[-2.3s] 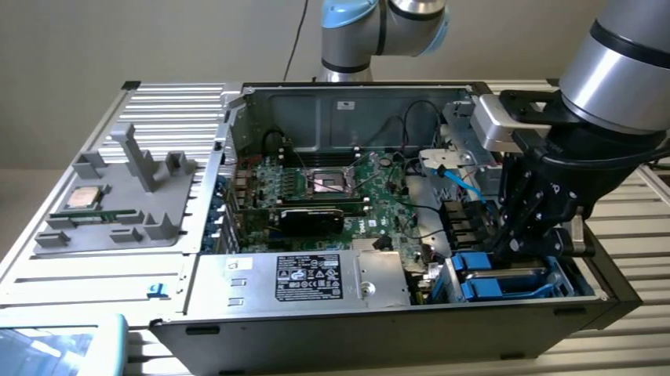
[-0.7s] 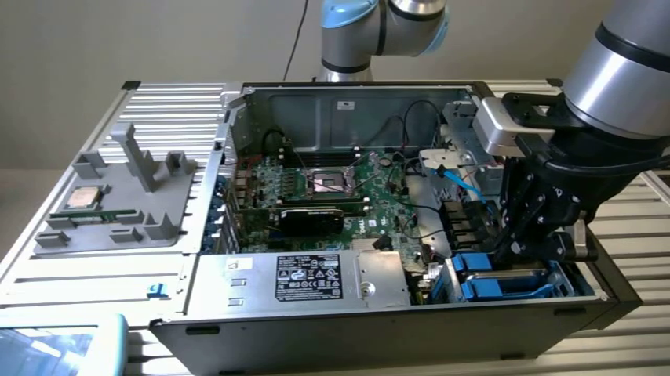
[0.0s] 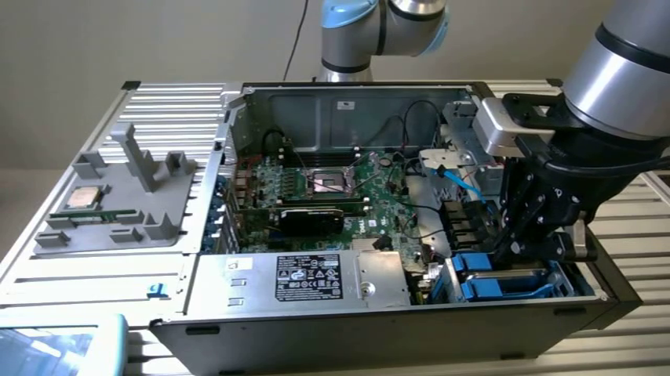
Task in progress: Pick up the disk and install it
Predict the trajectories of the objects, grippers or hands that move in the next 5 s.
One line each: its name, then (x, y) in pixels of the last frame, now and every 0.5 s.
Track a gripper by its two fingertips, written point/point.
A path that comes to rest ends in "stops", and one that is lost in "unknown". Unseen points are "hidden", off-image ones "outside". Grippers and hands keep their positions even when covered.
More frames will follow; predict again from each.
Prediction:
gripper: (506, 248)/(508, 253) (506, 248)/(508, 253) (506, 248)/(508, 253) (507, 241)/(511, 253) (515, 230)/(520, 242) (523, 221)/(529, 233) stops

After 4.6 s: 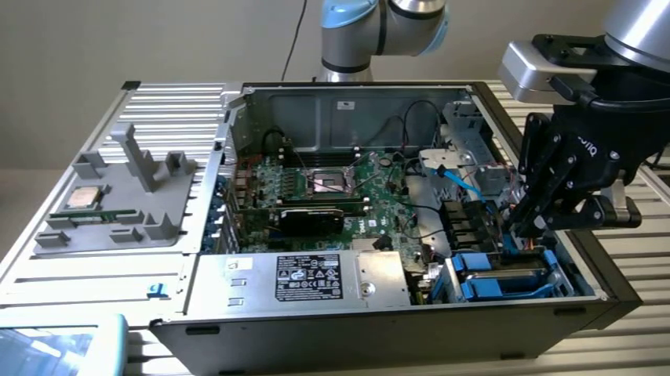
gripper: (523, 219)/(529, 231) (524, 221)/(528, 229) (525, 223)/(525, 224) (524, 221)/(524, 222) (523, 220)/(523, 221) (522, 220)/(522, 220) (521, 218)/(522, 219) (523, 219)/(524, 219) stops

